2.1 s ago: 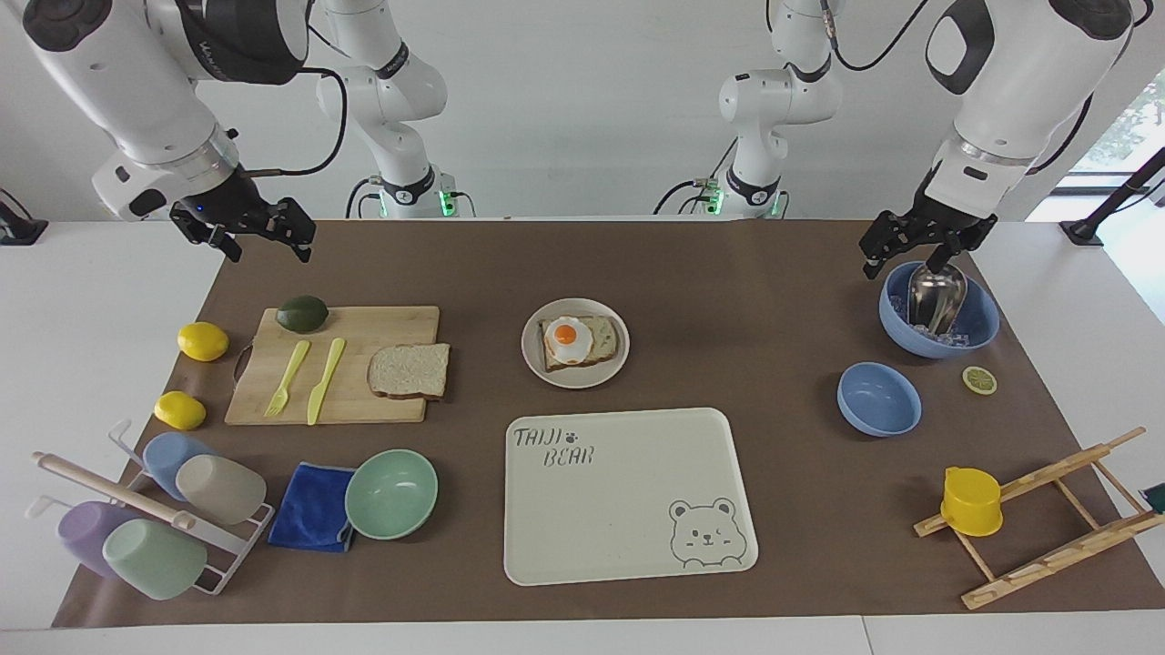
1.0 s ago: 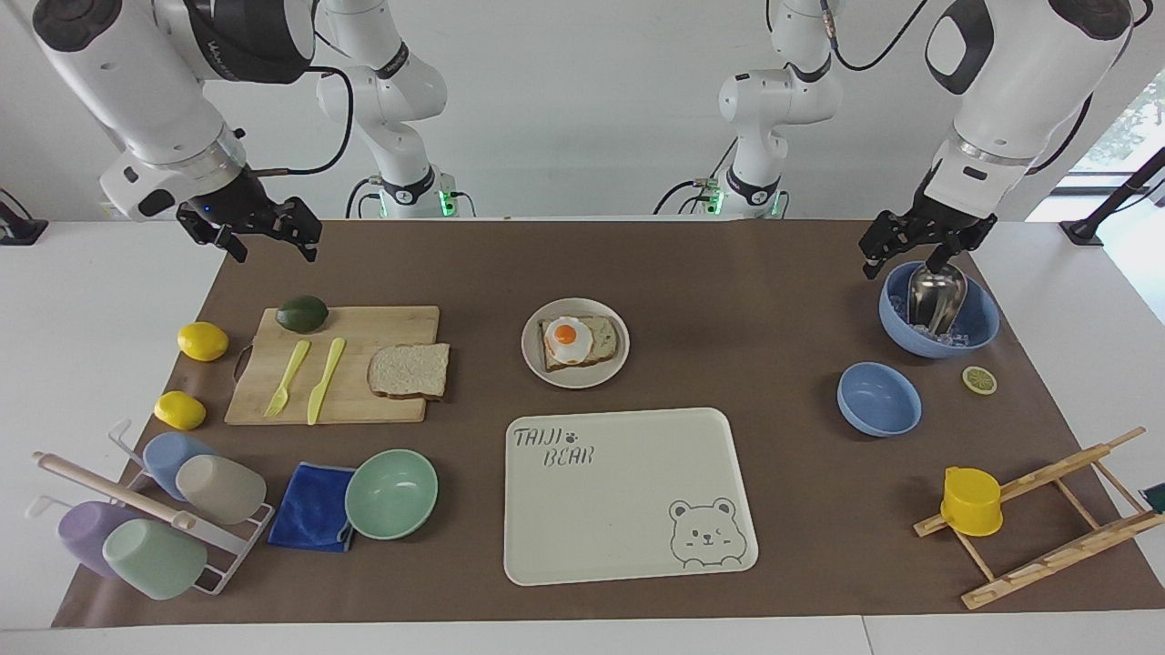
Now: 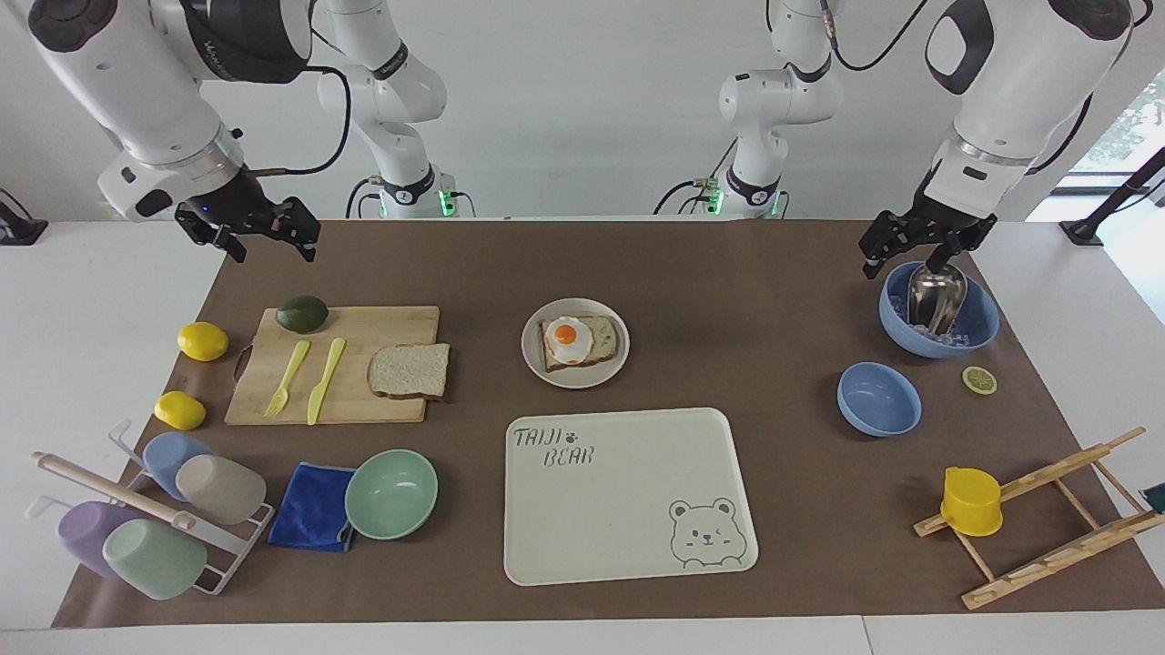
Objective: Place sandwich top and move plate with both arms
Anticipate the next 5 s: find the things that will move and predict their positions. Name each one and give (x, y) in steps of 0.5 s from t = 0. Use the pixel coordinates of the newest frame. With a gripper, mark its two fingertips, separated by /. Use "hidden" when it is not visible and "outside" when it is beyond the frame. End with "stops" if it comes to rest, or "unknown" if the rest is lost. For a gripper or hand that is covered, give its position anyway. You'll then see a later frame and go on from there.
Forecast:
robot's right gripper: (243, 257)/(308, 257) (237, 259)/(301, 261) (336, 307)/(399, 312) (383, 341)/(440, 350) (384, 342)/(440, 356) (397, 348)/(452, 359) (420, 369)/(469, 377) (419, 366)/(467, 373) (418, 364)/(458, 370) (418, 363)/(455, 369) (419, 363)/(446, 367)

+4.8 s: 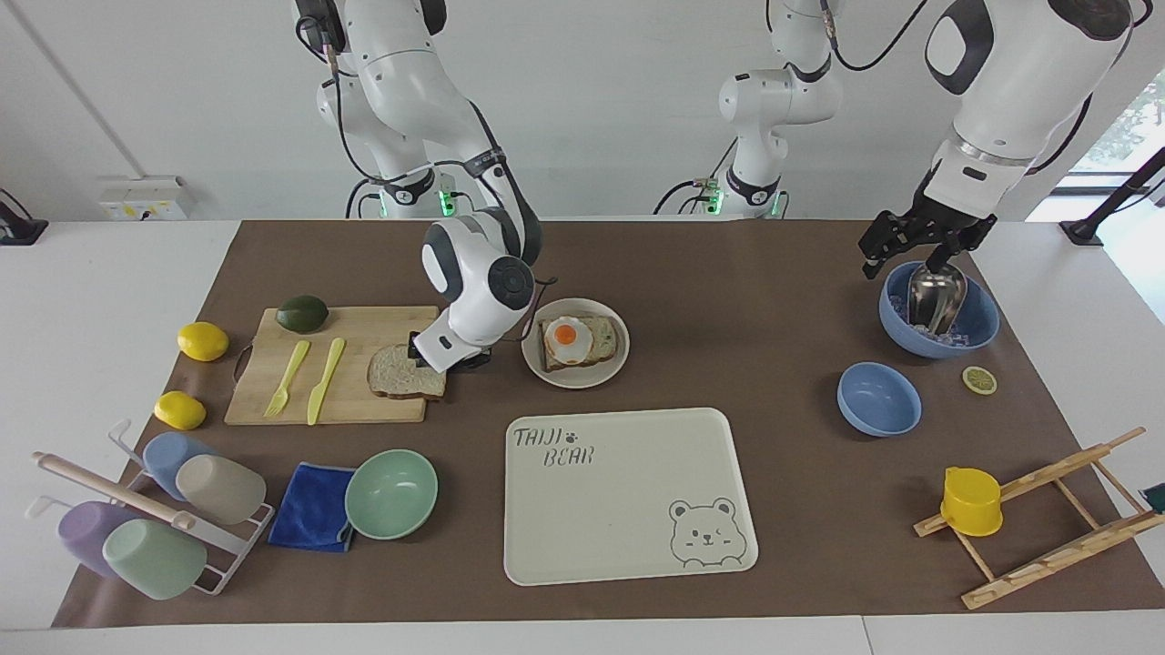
plain bread slice: (408, 371) (403, 373) (425, 368) (540, 329) (561, 336) stops
robot's left gripper: (873, 273)/(932, 267) (873, 273)/(932, 267) (873, 273)/(932, 267) (871, 274)/(930, 268) (874, 274)/(931, 267) (879, 273)/(935, 266) (874, 277)/(930, 269) (804, 310)/(855, 305) (681, 342)/(728, 340) (630, 356)/(675, 357) (621, 347)/(665, 348)
robot's right gripper: (419, 363)/(450, 368) (429, 363)/(436, 364) (464, 340)/(469, 340) (558, 308)/(563, 308) (583, 321)/(588, 321) (587, 329)/(602, 330) (535, 320)/(589, 327) (350, 289)/(413, 292) (251, 247)/(315, 246) stops

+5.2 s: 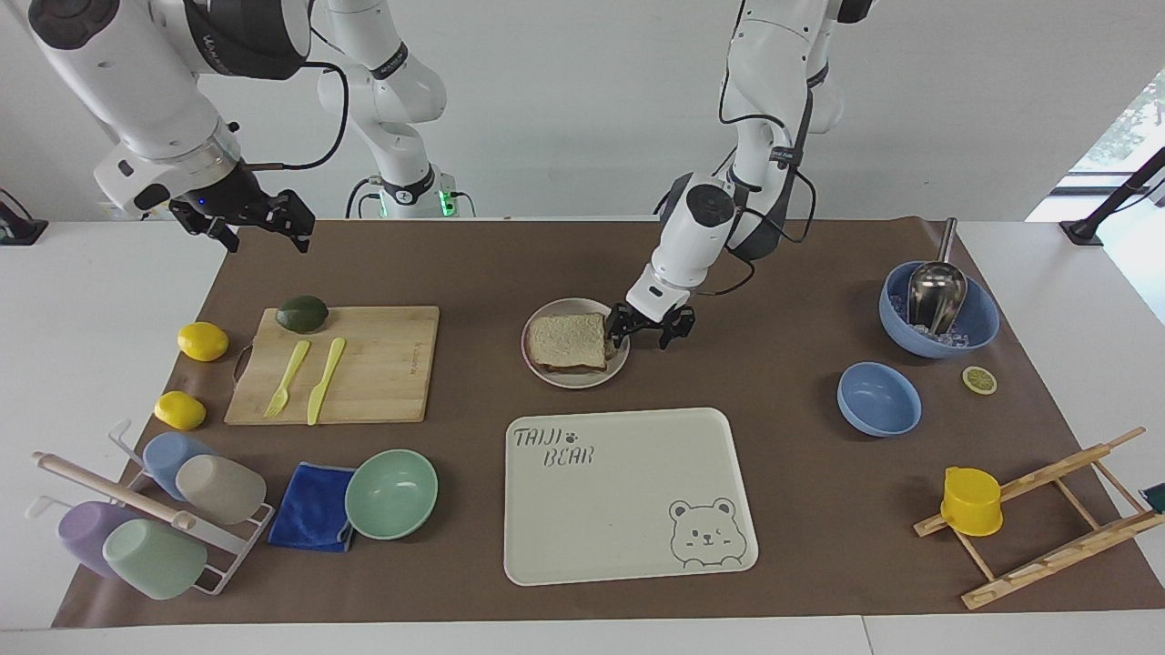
plain bread slice: (566, 340) (566, 340) (568, 344) (571, 351) (586, 362) (613, 404) (635, 485) (635, 502) stops
round white plate: (575, 344) (575, 344) (576, 346) (578, 349) (592, 357) (617, 395) (635, 472) (637, 493) stops
bread slice with fried egg: (577, 342) (577, 342) (578, 344) (580, 348) (593, 356) (616, 393) (633, 468) (635, 487) stops
robot's left gripper: (618, 344)/(660, 345) (620, 343)/(639, 343) (627, 343)/(631, 343) (628, 342)/(629, 342) (641, 342)/(643, 342) (690, 369)/(692, 369) (695, 448)/(696, 448) (696, 471)/(697, 470) (690, 468)/(703, 467) (701, 461)/(746, 457) (803, 402)/(852, 393)
robot's right gripper: (238, 247)/(303, 247) (218, 243)/(282, 246) stops

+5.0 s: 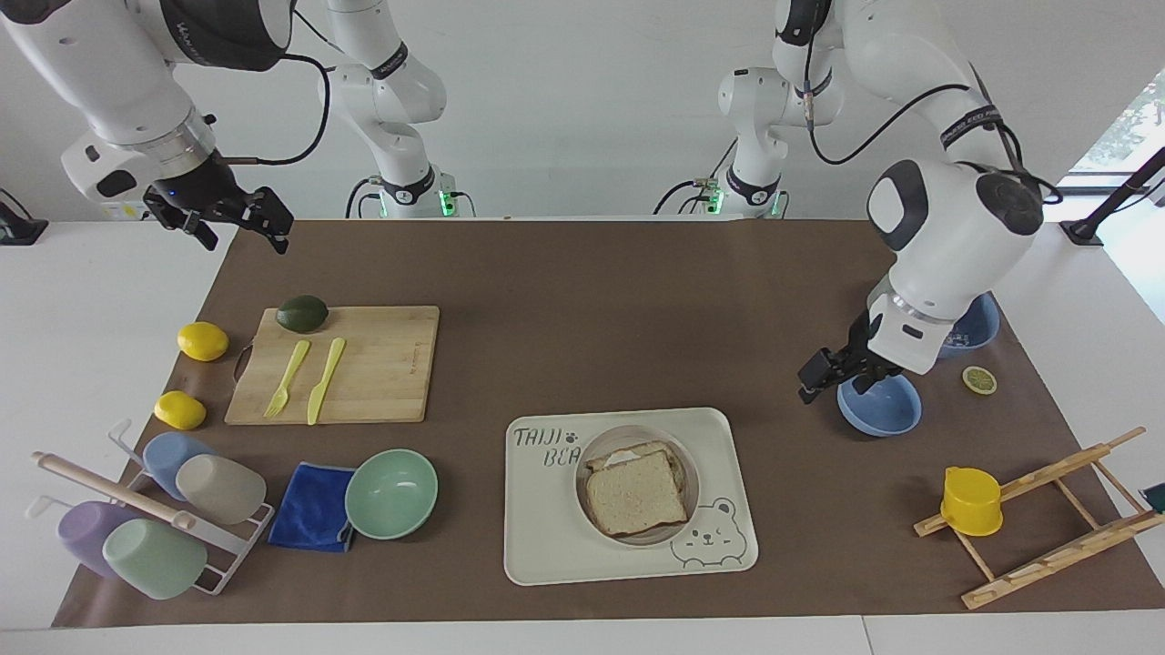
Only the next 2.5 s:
robot's left gripper: (809, 397)/(858, 388) (870, 297)/(927, 289) (857, 252)/(914, 246) stops

